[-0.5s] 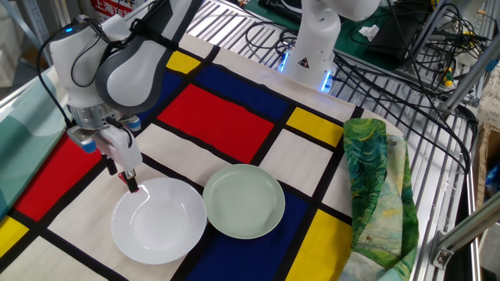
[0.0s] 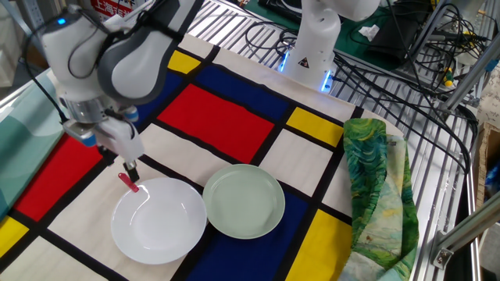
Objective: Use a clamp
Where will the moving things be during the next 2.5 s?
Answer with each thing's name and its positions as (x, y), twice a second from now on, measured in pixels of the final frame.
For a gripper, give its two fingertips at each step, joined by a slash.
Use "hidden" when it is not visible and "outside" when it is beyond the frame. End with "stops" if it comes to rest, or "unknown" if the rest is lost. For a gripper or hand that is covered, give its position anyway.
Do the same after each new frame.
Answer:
gripper: (114, 167)/(135, 181) (114, 167)/(135, 181) (123, 146)/(137, 152) (149, 143)/(162, 150) (184, 140)/(195, 146) (209, 137)/(219, 143)

